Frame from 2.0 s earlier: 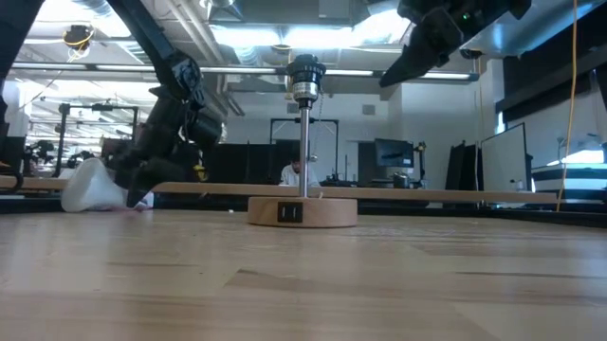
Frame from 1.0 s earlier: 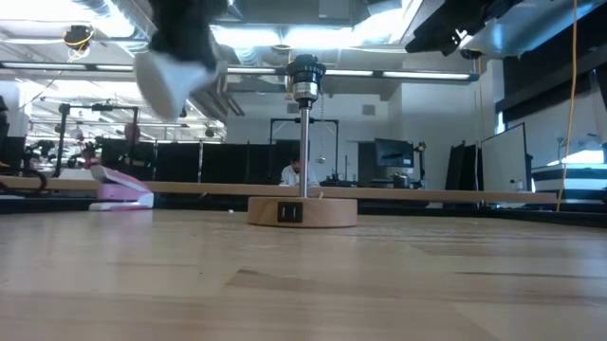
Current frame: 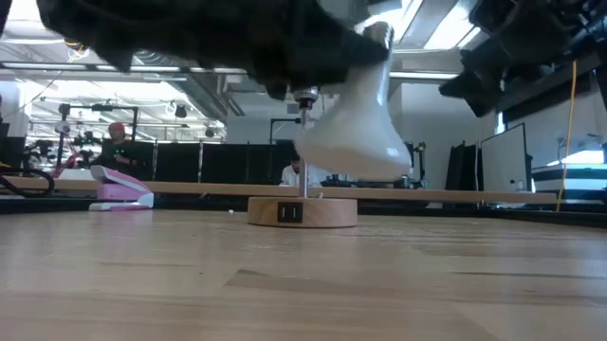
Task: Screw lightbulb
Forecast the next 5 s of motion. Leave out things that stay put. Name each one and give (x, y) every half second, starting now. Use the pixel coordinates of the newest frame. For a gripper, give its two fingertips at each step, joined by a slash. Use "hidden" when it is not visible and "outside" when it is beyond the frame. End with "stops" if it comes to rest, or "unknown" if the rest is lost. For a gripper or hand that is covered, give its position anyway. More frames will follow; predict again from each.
white light bulb: (356, 116) (350, 155) (347, 171) (348, 172) (350, 172) (349, 173) (350, 172) (340, 47) hidden hidden hidden
robot's left gripper: (375, 72)/(383, 63) (371, 124)/(382, 118) (355, 160)/(367, 156) (333, 110)/(344, 93) (344, 113)/(359, 89) (351, 124)/(364, 104) (353, 120)/(357, 112) outside outside outside outside
robot's right gripper: (460, 64)/(440, 90) (441, 98)/(423, 120) (439, 128)/(421, 146) (440, 129)/(421, 147) (444, 128)/(424, 147) (445, 130)/(425, 148) (445, 130)/(425, 148) (462, 92)/(442, 113) (415, 21)/(405, 51) outside outside

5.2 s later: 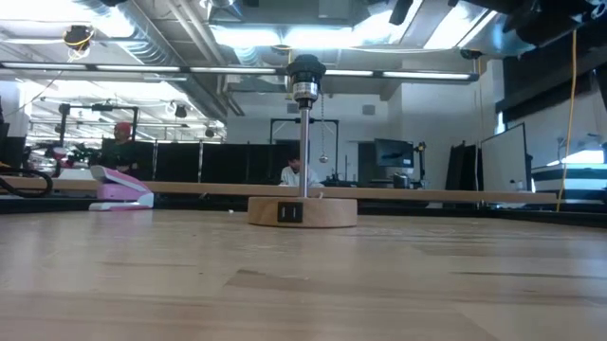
lamp with round wooden base: (303, 153) (303, 153) (303, 153) (303, 153) (303, 153) (303, 153) (304, 153) (304, 152) (313, 120) (325, 80) (324, 89)
robot's left gripper: outside outside outside outside outside (274, 79)/(281, 64) (295, 158)/(305, 153) (309, 175)/(316, 174) (329, 106)/(330, 104) (344, 76)/(344, 73) (340, 86)/(340, 83)
robot's right gripper: outside outside outside outside outside outside outside outside/(340, 10) outside outside outside

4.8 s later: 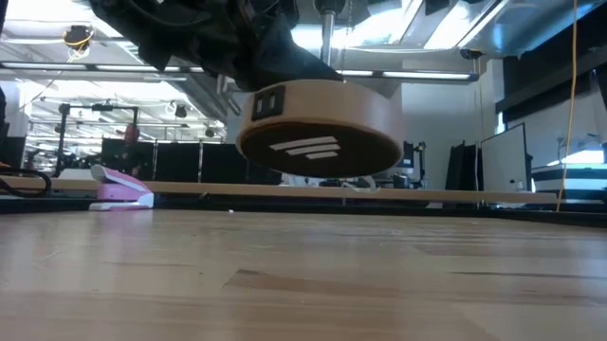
lamp with round wooden base: (323, 91) (326, 85) (328, 84) (324, 100) (305, 107) (296, 105) (303, 119) (313, 138) (320, 150) stops
robot's left gripper: (339, 88)/(339, 85) (340, 84)/(340, 81) (344, 77)/(344, 75) (339, 100)/(340, 99) (320, 107)/(322, 106) (307, 105)/(309, 104) (306, 110)/(315, 108) (306, 120)/(314, 118) (279, 165)/(289, 163) (298, 153)/(305, 148) (325, 176)/(331, 171)
robot's right gripper: outside outside outside outside outside/(298, 7) (296, 7)/(302, 19) (297, 18)/(298, 29) (295, 21)/(297, 32) (299, 30)/(300, 40) (303, 35)/(301, 46) (303, 34)/(301, 45)

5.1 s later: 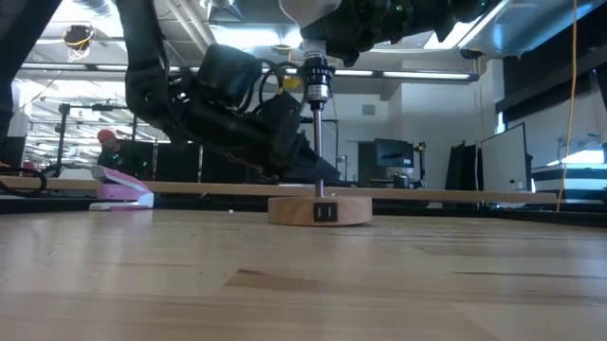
lamp with round wooden base: (320, 153) (320, 153) (307, 109) (302, 102) (292, 102) (292, 99) (291, 95) (293, 93) (294, 90) (306, 82) (323, 70)
robot's left gripper: (330, 180)/(338, 177) (330, 184)/(332, 184) (323, 131)/(323, 130) (325, 121)/(326, 120) (308, 108)/(310, 108) (305, 113)/(306, 113) (306, 111)/(307, 110) (305, 111)/(307, 111) (307, 110)/(309, 110) (319, 106)/(320, 106) (339, 92)/(340, 91)
robot's right gripper: (303, 34)/(301, 45) (303, 35)/(301, 45) outside outside/(301, 0) (299, 5)/(305, 17) outside outside outside outside outside outside

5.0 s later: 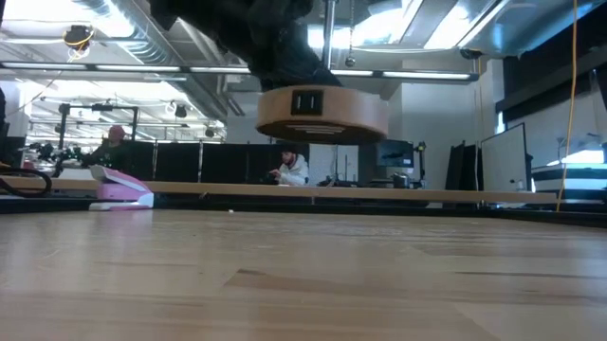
lamp with round wooden base: (324, 69) (331, 57) (331, 56) (324, 66) (317, 78) (310, 81) (310, 78) (320, 65) (345, 31) (343, 24) (340, 26)
robot's left gripper: (340, 91)/(341, 89) (349, 72)/(349, 70) (348, 73)/(349, 71) (346, 79)/(347, 77) (330, 100)/(332, 99) (322, 102)/(324, 102) (321, 101)/(323, 100) (328, 98)/(329, 98) (362, 30)/(362, 27) (359, 34)/(358, 31) (357, 35)/(357, 31)

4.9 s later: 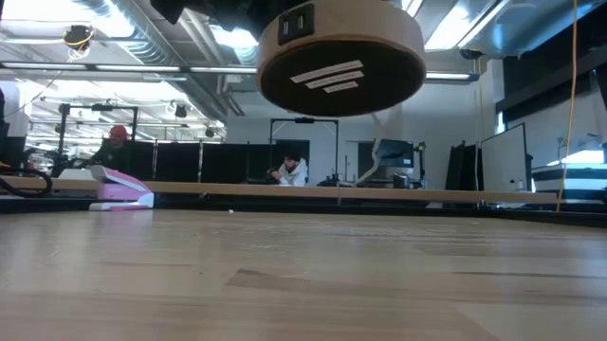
lamp with round wooden base: (340, 27) (340, 26) (323, 55) (310, 59) (312, 51) (320, 37) (328, 22) (329, 17) (328, 17) (321, 27) (311, 39)
robot's left gripper: (357, 34)/(357, 31) (357, 35)/(357, 32) (338, 73)/(339, 71) (323, 74)/(325, 73) (325, 70)/(327, 68) (332, 61)/(333, 59) (348, 18)/(348, 14) (347, 22)/(347, 19) (347, 22)/(346, 18) (341, 41)/(341, 39) (322, 56)/(324, 54)

